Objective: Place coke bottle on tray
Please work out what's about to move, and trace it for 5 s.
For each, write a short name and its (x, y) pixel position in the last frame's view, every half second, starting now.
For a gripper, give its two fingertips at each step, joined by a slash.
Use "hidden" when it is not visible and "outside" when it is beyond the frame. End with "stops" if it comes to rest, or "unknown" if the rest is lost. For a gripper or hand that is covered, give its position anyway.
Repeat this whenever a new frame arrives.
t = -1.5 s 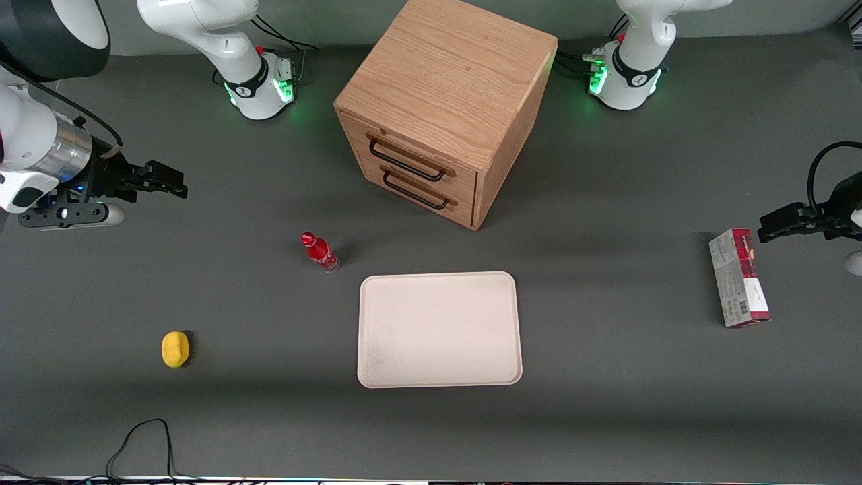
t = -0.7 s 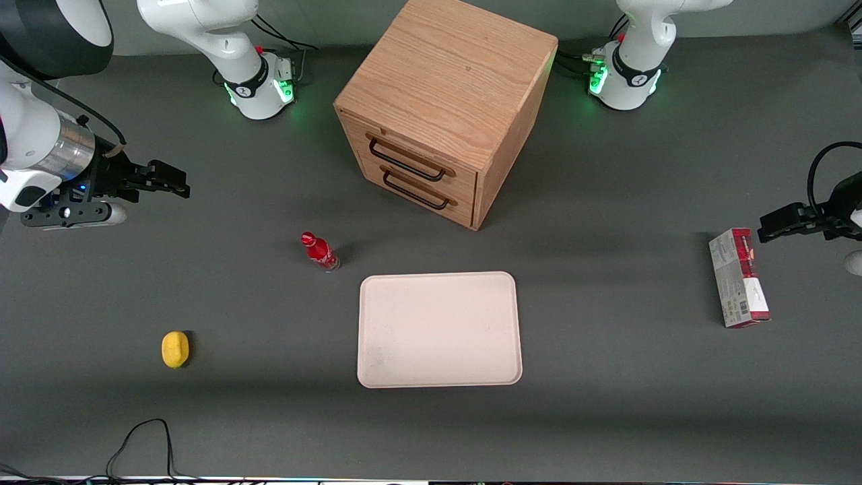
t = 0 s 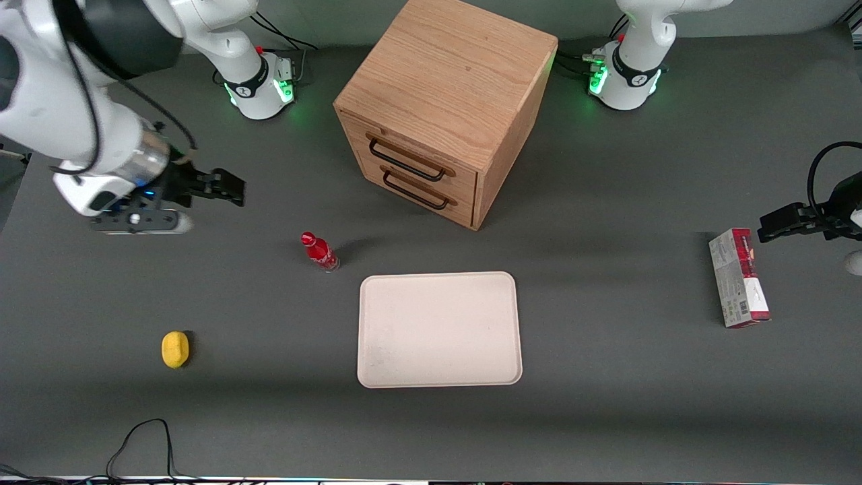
red coke bottle: (321, 252) (321, 252) (321, 252) (321, 252) (321, 252) (321, 252) (321, 252) (315, 253) (298, 255) (281, 257) (287, 287)
gripper: (191, 202)/(239, 201) (223, 211)/(272, 212) (228, 218)/(275, 219) (259, 232)/(301, 233) (280, 234)/(318, 235) (288, 234)/(325, 234) (291, 235)/(326, 235) (304, 236)/(316, 236) (298, 242)/(310, 242) (259, 240)/(274, 241) (265, 270)/(280, 272)

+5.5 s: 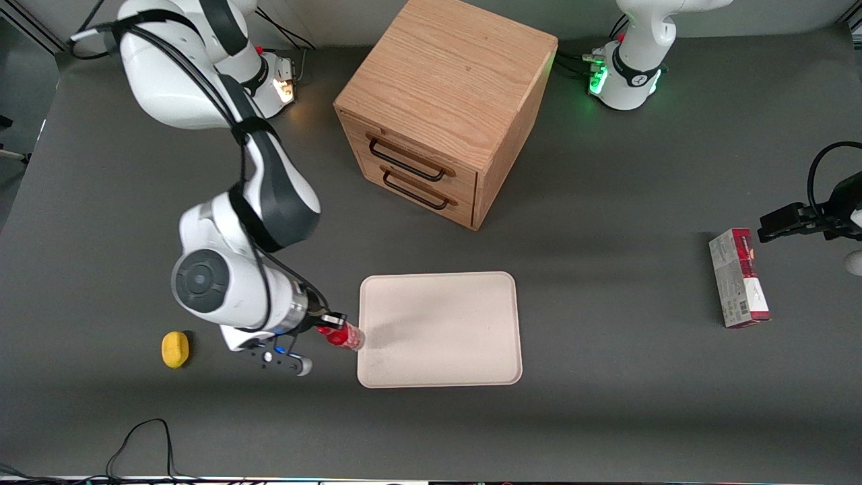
red coke bottle: (342, 334) (366, 346) stops
gripper: (325, 319)/(338, 322) (351, 328)/(363, 331) (355, 328)/(367, 331) (343, 328)/(370, 334) (334, 325)/(374, 335) (316, 306)/(358, 313) (232, 251)/(276, 249) (172, 221)/(217, 217) (164, 221)/(210, 217) (143, 213)/(190, 209) (140, 211)/(187, 206)

